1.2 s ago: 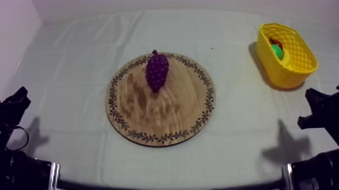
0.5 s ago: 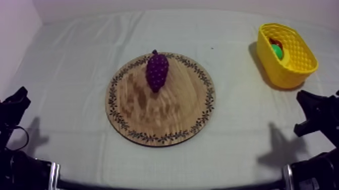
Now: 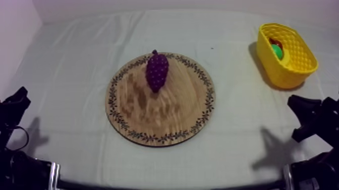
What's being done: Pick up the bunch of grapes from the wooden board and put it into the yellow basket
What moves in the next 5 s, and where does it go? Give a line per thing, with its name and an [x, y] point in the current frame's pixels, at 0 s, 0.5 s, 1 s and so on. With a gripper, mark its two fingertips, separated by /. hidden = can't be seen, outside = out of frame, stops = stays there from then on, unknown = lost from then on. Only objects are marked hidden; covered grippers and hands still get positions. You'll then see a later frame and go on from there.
purple bunch of grapes: [157, 72] [157, 72] [157, 72] [157, 72] [157, 72] [157, 72] [157, 72] [157, 72] [157, 72] [157, 71] [157, 61]
robot's right gripper: [292, 99]/[293, 99] [289, 84]/[290, 84] [280, 45]/[281, 45] [236, 21]/[237, 21] [191, 21]/[191, 21] [167, 22]/[184, 18] [153, 33]/[191, 25] [149, 61]/[183, 52] [142, 70]/[173, 61] [146, 69]/[169, 63] [147, 63]/[170, 57]

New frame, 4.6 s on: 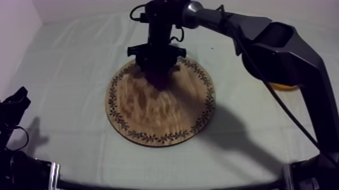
purple bunch of grapes: [157, 71] [157, 58] [165, 20] [190, 16] [230, 23] [271, 29] [301, 37] [294, 51] [294, 62] stops
robot's right gripper: [147, 69]/[169, 64] [146, 56]/[170, 51] [151, 19]/[179, 15] [174, 14]/[202, 11] [227, 11]/[252, 12] [279, 20]/[301, 23] [289, 34]/[310, 37] [276, 48]/[300, 49] [272, 43]/[299, 45] [283, 30]/[305, 31] [306, 49]/[318, 51]

